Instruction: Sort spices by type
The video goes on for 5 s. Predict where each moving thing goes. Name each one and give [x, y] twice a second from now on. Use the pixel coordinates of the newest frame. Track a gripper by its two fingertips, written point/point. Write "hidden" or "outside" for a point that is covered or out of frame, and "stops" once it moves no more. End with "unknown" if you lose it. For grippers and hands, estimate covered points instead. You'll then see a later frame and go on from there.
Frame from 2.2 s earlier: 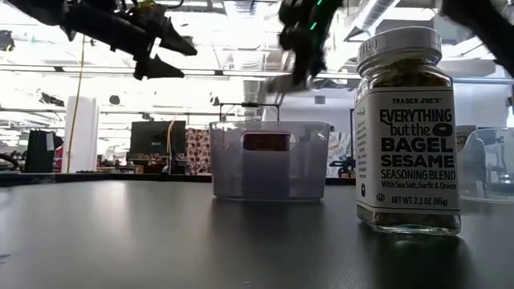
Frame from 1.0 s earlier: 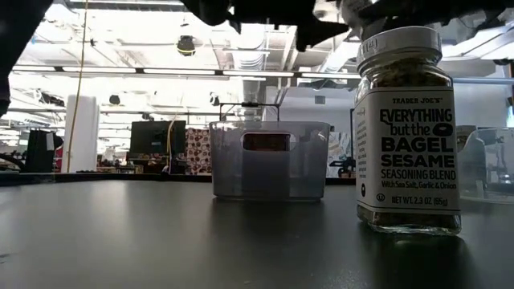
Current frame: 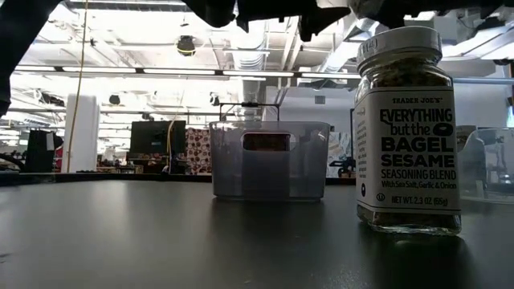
white-lidded spice jar: [366, 3] [359, 3] [354, 3] [354, 4] [353, 9] [342, 21] [330, 34] [317, 48] [312, 56] stops
robot's left gripper: [353, 6]/outside [355, 8]/outside [357, 2]/outside [357, 2]/outside [357, 5]/outside [352, 11]/outside [336, 33]/[342, 19] [320, 63]/[324, 53] [320, 66]/[323, 57] [319, 69]/[321, 61] [319, 68]/[321, 60]
robot's right gripper: outside/[354, 6] outside/[343, 10] outside/[343, 11] outside/[343, 14] outside/[343, 20] [347, 5]/[344, 33] [355, 34]/[353, 63] [343, 13]/[343, 36] [311, 18]/[310, 35] [310, 25]/[310, 41] [311, 23]/[311, 42]

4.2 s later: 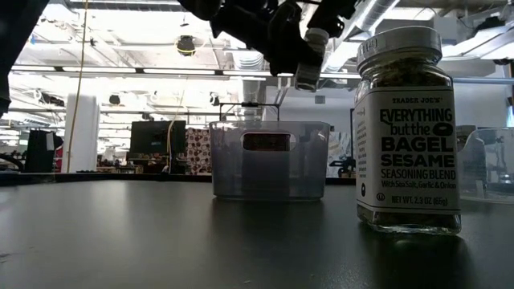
white-lidded spice jar: [311, 59] [310, 59] [310, 59] [309, 59] [309, 61] [309, 61] [314, 64] [339, 59] [412, 45] [483, 78] [492, 103]
robot's left gripper: [319, 69]/[321, 60] [319, 68]/[321, 60] [319, 69]/[321, 61] [316, 71]/[319, 63] [316, 72]/[319, 64] [316, 72]/[319, 64] [315, 74]/[319, 65] [312, 79]/[317, 70] [312, 79]/[319, 68] stops
robot's right gripper: [308, 29]/[308, 45] [311, 24]/[311, 41] [308, 22]/[310, 43] [310, 33]/[309, 53] [311, 40]/[309, 58] [306, 47]/[303, 60] [310, 51]/[307, 60] [337, 55]/[333, 64] [403, 16]/[395, 30] [488, 66]/[466, 79] [496, 90]/[474, 100]

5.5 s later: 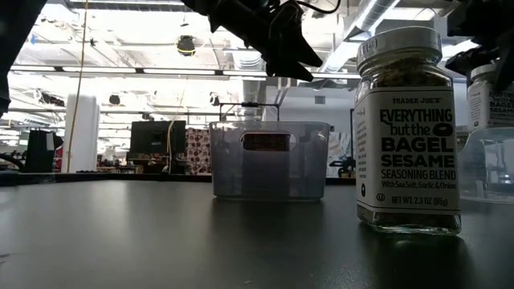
white-lidded spice jar: [492, 103] [496, 91] [500, 79] [492, 90] [479, 111] [466, 131] [457, 136] [446, 139] [441, 144] [441, 149] [442, 151]
robot's right gripper: [496, 90]/[474, 99] [491, 83]/[469, 93] [506, 57]/[475, 66] outside/[483, 88] [486, 101]/[460, 110] [472, 115]/[448, 122] [468, 124]/[444, 131] [467, 127]/[441, 134] [462, 129]/[433, 134] [466, 140]/[438, 145] [466, 140]/[436, 145]

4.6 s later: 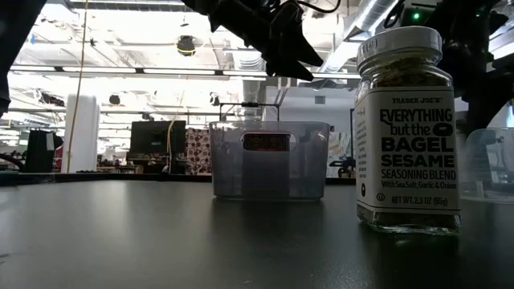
white-lidded spice jar: [442, 150] [442, 151] [442, 152] [454, 155] stops
robot's left gripper: [314, 78]/[321, 65] [314, 78]/[321, 65] [314, 78]/[321, 65] [314, 78]/[321, 65] [314, 78]/[321, 65] [314, 78]/[321, 65] [304, 90]/[308, 79] stops
robot's right gripper: [466, 140]/[437, 145] [466, 140]/[435, 145] [466, 139]/[433, 145] [462, 123]/[430, 131] [453, 76]/[428, 91] [467, 76]/[478, 88] [494, 53]/outside [483, 98]/[512, 102] [466, 94]/[487, 106] [464, 93]/[483, 103] [450, 108]/[472, 115]

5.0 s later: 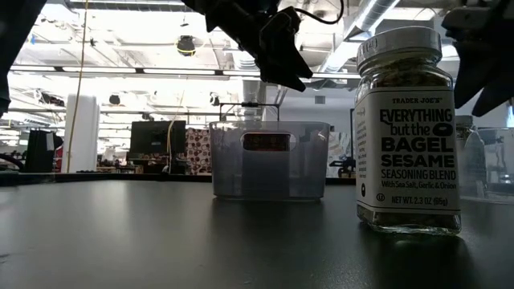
robot's right gripper: [450, 108]/[472, 115] [455, 116]/[478, 121] [444, 120]/[463, 122] [442, 123]/[462, 125] [451, 125]/[472, 128] [452, 125]/[471, 128] [456, 123]/[483, 127] [456, 121]/[492, 122] [438, 123]/[468, 125] [435, 130]/[459, 130] [437, 134]/[459, 133]

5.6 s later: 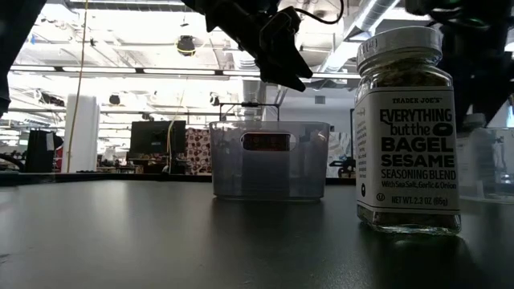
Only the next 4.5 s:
white-lidded spice jar: [471, 153] [479, 151] [489, 155] [497, 158] stops
robot's right gripper: [454, 132]/[479, 131] [467, 127]/[494, 124] [478, 126]/[510, 124] [478, 134]/[512, 134] [483, 134]/outside [482, 133]/outside [480, 133]/outside [479, 112]/outside [462, 88]/[498, 90] [454, 86]/[491, 91]

